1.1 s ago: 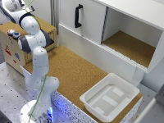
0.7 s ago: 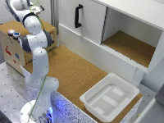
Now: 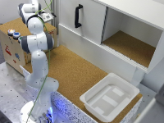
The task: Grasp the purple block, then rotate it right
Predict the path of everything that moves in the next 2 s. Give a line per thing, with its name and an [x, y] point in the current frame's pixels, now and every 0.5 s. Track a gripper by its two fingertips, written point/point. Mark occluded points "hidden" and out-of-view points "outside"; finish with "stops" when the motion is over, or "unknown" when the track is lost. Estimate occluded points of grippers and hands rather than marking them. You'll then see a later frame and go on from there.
gripper: [41, 26]/[34, 29] [41, 28]/[35, 31] [38, 29]/[36, 30] [39, 28]/[37, 29] [40, 28]/[37, 28]

